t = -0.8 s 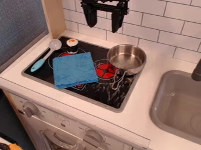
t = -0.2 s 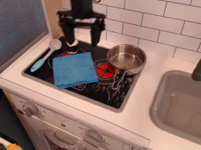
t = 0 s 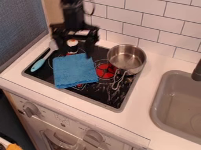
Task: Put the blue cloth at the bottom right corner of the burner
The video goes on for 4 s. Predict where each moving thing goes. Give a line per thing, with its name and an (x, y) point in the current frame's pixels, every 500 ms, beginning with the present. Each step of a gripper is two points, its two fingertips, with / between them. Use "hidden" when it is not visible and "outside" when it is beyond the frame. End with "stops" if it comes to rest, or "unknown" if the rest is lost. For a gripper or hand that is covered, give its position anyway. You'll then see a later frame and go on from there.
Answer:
blue cloth: (74, 70) (74, 70) (75, 70) (76, 70) (88, 79) (101, 88) (106, 94) (107, 96) (107, 96)
black robot gripper: (64, 55)/(89, 58) (62, 64)/(85, 65) (61, 71)/(83, 71) (63, 73)/(85, 72) (78, 82)/(100, 83) (93, 91)/(116, 94) (97, 96)/(122, 101) (95, 91)/(121, 96) (89, 77)/(117, 82)

